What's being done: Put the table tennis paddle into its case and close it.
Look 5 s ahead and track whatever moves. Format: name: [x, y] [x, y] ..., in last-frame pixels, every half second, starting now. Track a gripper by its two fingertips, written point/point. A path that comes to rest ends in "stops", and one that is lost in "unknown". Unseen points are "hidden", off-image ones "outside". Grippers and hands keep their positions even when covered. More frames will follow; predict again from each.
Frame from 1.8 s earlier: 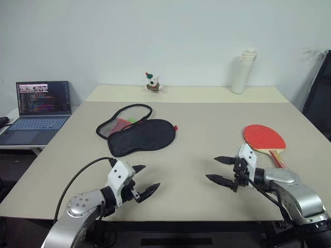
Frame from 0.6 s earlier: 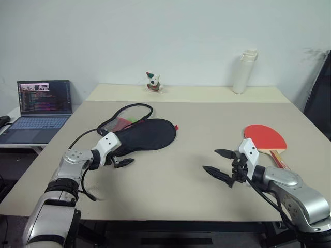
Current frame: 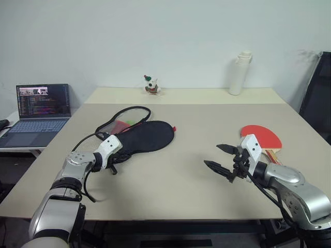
red and black paddle case: [136, 133] [161, 142] [176, 146] [179, 146] [178, 146] [175, 146] [175, 146] [181, 151] [188, 152] [194, 149] [197, 148]
red table tennis paddle: [263, 144] [269, 144] [270, 144] [269, 144] [267, 143] [264, 142] stops
green ring zipper pull: [130, 124] [149, 128] [159, 130] [161, 131] [159, 131] [157, 131] [156, 131] [160, 132] [165, 134] [169, 135] [171, 135]
left gripper: [129, 153]/[132, 156] [168, 162]/[170, 163] [190, 164]/[193, 166] [170, 158]/[176, 165] [151, 152]/[158, 164] [148, 150]/[156, 162] [149, 149]/[157, 161] [154, 152]/[161, 165] [160, 154]/[167, 167] [163, 154]/[170, 167] [165, 152]/[172, 165]
right gripper: [216, 146]/[203, 161] [225, 146]/[212, 162] [230, 149]/[217, 164] [225, 154]/[212, 165] [211, 160]/[198, 168] [196, 163]/[183, 169] [186, 163]/[179, 167] [199, 169]/[197, 171] [216, 166]/[214, 168] [227, 158]/[226, 160] [237, 154]/[234, 157]

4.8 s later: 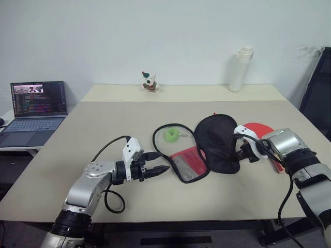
red and black paddle case: [197, 148] [196, 148] [196, 148] [195, 148] [193, 148] [194, 148] [194, 148] [194, 148] [194, 148] [195, 148] [207, 143]
red table tennis paddle: [264, 142] [263, 141] [262, 140] [260, 140] [259, 138] [234, 133] [217, 133] [215, 137] [214, 138] [215, 139] [217, 139]
left gripper: [163, 154]/[170, 167] [169, 149]/[175, 162] [174, 144]/[180, 158] [178, 140]/[184, 154] [173, 143]/[179, 157] [168, 146]/[174, 160] [167, 148]/[173, 161] [167, 148]/[173, 162] [158, 151]/[163, 161] [161, 151]/[164, 155] [195, 130]/[197, 132]
right gripper: [231, 156]/[230, 158] [245, 153]/[240, 157] [260, 150]/[251, 156] [270, 147]/[258, 154] [267, 147]/[258, 150] [242, 145]/[236, 147] [223, 146]/[217, 148] [221, 146]/[211, 148] [224, 137]/[209, 142] [226, 134]/[211, 143] [241, 137]/[225, 147]

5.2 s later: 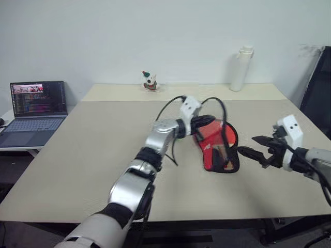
red and black paddle case: [215, 139] [212, 142] [214, 142] [212, 143] [206, 143] [187, 160] [183, 171] [184, 177] stops
red table tennis paddle: [218, 139] [213, 138] [215, 139] [213, 139] [206, 139] [188, 155] [183, 166] [184, 171] stops
green ring zipper pull: hidden hidden [171, 134] [169, 135] [164, 135] [156, 140] [153, 144] [154, 146] stops
left gripper: [214, 117]/[216, 118] [199, 119]/[201, 121] [173, 134]/[175, 136] [163, 140]/[164, 141] [159, 147]/[160, 148] [151, 173]/[152, 175] [151, 180]/[153, 182] [152, 179]/[153, 181] [147, 158]/[153, 164] [144, 137]/[157, 148] [147, 140]/[159, 148]
right gripper: [251, 138]/[234, 148] [253, 139]/[237, 145] [243, 144]/[228, 148] [233, 146]/[220, 148] [216, 148]/[212, 150] [195, 166]/[193, 168] [191, 179]/[189, 182] [194, 185]/[192, 189] [203, 169]/[196, 178] [207, 154]/[194, 164] [201, 144]/[189, 156]

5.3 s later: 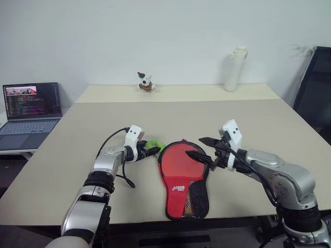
green ring zipper pull: [155, 147] [154, 147] [155, 145] [163, 134] [183, 132] hidden hidden [216, 149] stops
left gripper: [149, 142]/[161, 148] [152, 144]/[158, 148] [155, 144]/[158, 146] [162, 134]/[164, 135] [182, 131]/[184, 133] [199, 136]/[201, 138] [213, 135]/[216, 138] [207, 122]/[216, 127] [184, 137]/[189, 147] [179, 147]/[185, 158] [179, 147]/[185, 158]
right gripper: [198, 139]/[185, 151] [185, 152]/[174, 163] [179, 165]/[169, 173] [178, 168]/[167, 177] [175, 178]/[164, 188] [175, 182]/[164, 192] [175, 184]/[164, 195] [177, 178]/[166, 189] [198, 164]/[185, 178] [220, 142]/[207, 151] [220, 139]/[209, 146]

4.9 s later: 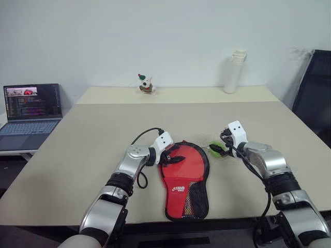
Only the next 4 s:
red and black paddle case: [185, 178] [185, 178] [186, 178] [189, 179] [191, 181] [193, 182] [192, 181] [191, 180] [190, 179]
red table tennis paddle: [185, 172] [185, 172] [186, 172] [189, 173] [191, 174] [193, 175] [192, 175] [191, 174] [190, 173]
green ring zipper pull: [217, 149] [217, 150] [220, 154] [234, 175] [232, 215] [226, 239] [222, 243] [223, 238] [223, 233]
left gripper: [179, 147]/[186, 158] [178, 148]/[184, 159] [184, 158]/[188, 170] [186, 160]/[189, 172] [188, 162]/[191, 174] [190, 163]/[193, 174] [183, 160]/[187, 172] [171, 155]/[176, 167] [160, 150]/[166, 162]
right gripper: [220, 138]/[209, 145] [217, 142]/[210, 149] [220, 150]/[218, 152] [235, 171]/[233, 174] [232, 208]/[229, 213] [233, 234]/[229, 240] [240, 221]/[232, 226] [238, 184]/[232, 191] [236, 147]/[231, 155]

